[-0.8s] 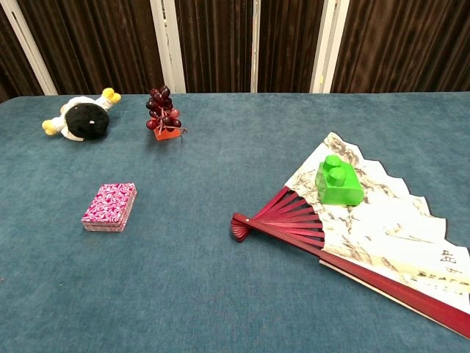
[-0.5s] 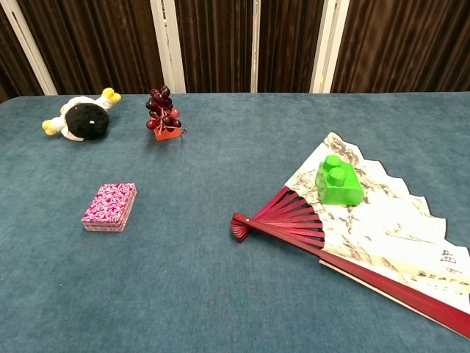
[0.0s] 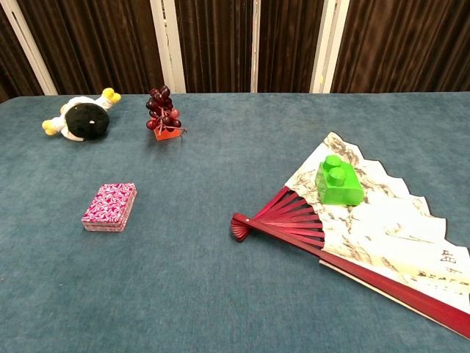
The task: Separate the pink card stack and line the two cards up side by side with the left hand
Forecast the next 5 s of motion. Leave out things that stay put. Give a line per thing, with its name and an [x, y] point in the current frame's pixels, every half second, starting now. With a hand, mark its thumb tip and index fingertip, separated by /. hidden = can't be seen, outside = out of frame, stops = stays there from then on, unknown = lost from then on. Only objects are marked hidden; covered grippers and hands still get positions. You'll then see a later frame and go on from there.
pink patterned card packet: [109, 204] [109, 204] [109, 204] [111, 204] [107, 195] [77, 193] [47, 211] [49, 220] stops
pink patterned card packet: [112, 207] [112, 207] [112, 207] [112, 207] [112, 207] [112, 207] [112, 207] [112, 207] [112, 207] [113, 208] [125, 197]
left robot hand: outside outside [84, 224]/[112, 176] [98, 225]/[122, 180] [98, 219]/[121, 175] [65, 218]/[91, 171] [28, 235]/[63, 181] [47, 231]/[83, 171] [90, 227]/[116, 180] [99, 232]/[121, 189] [111, 218]/[133, 176]

